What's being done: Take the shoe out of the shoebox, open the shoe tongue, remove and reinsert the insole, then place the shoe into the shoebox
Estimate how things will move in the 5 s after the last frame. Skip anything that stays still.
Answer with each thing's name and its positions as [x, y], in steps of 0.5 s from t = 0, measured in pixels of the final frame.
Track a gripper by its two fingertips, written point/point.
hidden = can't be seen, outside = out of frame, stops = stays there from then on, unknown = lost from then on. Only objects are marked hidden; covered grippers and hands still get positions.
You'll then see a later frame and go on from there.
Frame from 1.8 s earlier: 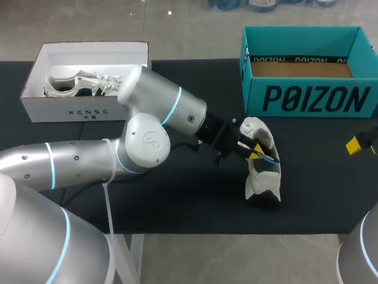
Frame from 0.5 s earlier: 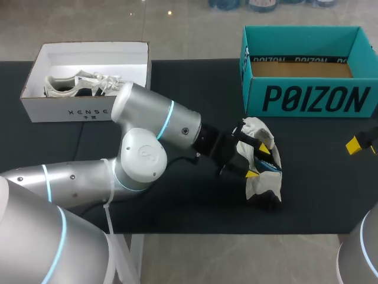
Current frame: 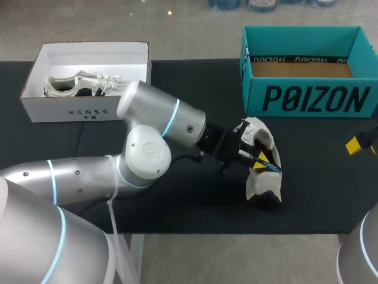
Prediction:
robot's left gripper: [267, 164]/[265, 167] [262, 161]/[261, 162] [265, 165]/[261, 171] [268, 148]/[250, 174] [264, 162]/[243, 183] [267, 162]/[244, 179] [265, 162]/[247, 169] [259, 170]/[259, 170] [263, 182]/[263, 182] [270, 176]/[270, 176] [269, 182]/[269, 182]

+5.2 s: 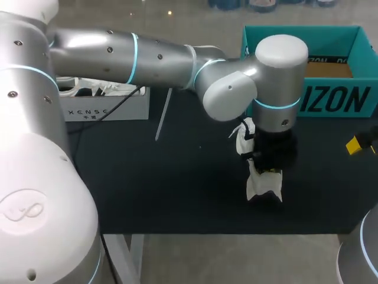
robot's left gripper: [267, 176]/[267, 176] [265, 154]/[265, 154] [272, 155]/[262, 159] [280, 155]/[254, 164] [286, 133]/[258, 144] [276, 105]/[255, 114] [264, 121]/[263, 122] [260, 130]/[260, 130] [259, 142]/[259, 142] [255, 153]/[255, 153] [246, 149]/[245, 168]

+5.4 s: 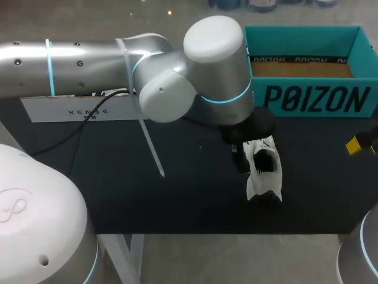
white and black sneaker: [262, 162] [262, 162] [262, 162] [262, 162] [262, 162] [251, 154] [236, 144] [218, 133] [190, 119] [185, 117] [176, 108]
robot's left gripper: [243, 145]/[246, 172] [244, 151]/[250, 176] [259, 161]/[266, 185] [266, 168]/[273, 192] [267, 170]/[273, 193] [270, 182]/[271, 187] [263, 179]/[263, 181] [217, 155]/[217, 157] [183, 141]/[183, 143] [177, 140]/[176, 142] [168, 135]/[167, 137]

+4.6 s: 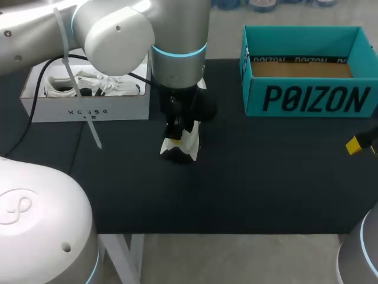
white and black sneaker: [184, 117] [174, 105] [139, 73] [96, 60] [88, 58] [83, 56] [68, 51] [67, 43] [78, 48] [83, 54] [92, 61]
black and blue insole: hidden hidden hidden [90, 64] [80, 62] [75, 59] [60, 53] [60, 44] [70, 49] [77, 55] [85, 63]
robot's left gripper: [177, 140]/[176, 142] [161, 130]/[160, 132] [108, 93]/[106, 95] [49, 64]/[47, 65] [39, 57]/[37, 58] [33, 49]/[30, 50] [14, 35]/[12, 35] [21, 25]/[18, 25] [32, 35]/[30, 35] [38, 40]/[36, 40] [49, 50]/[47, 50]

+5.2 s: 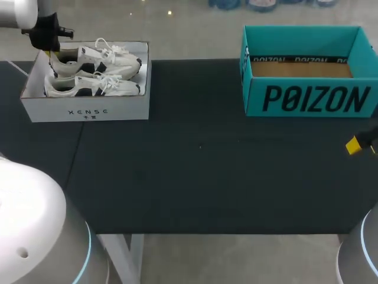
robot's left gripper: [54, 55]/[52, 55] [54, 62]/[52, 62] [54, 51]/[52, 51] [60, 57]/[58, 57] [64, 55]/[54, 55] [75, 41]/[49, 43] [96, 47]/[67, 51] [100, 60]/[68, 64] [93, 66]/[61, 69] [66, 75]/[37, 80] [58, 76]/[29, 78]

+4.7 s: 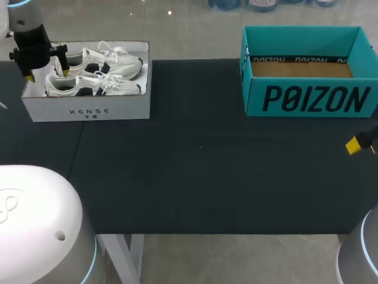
white and black sneaker: [93, 87] [93, 87] [93, 87] [93, 87] [93, 87] [94, 82] [109, 76] [146, 76] [205, 107] [237, 129] [241, 140]
robot's left gripper: [64, 76]/[35, 81] [57, 76]/[29, 79] [61, 85]/[34, 87] [60, 84]/[36, 86] [52, 86]/[47, 86] [50, 79]/[48, 79] [53, 60]/[51, 61] [95, 63]/[93, 63] [153, 92]/[151, 92] [188, 120]/[186, 120] [203, 137]/[201, 137]

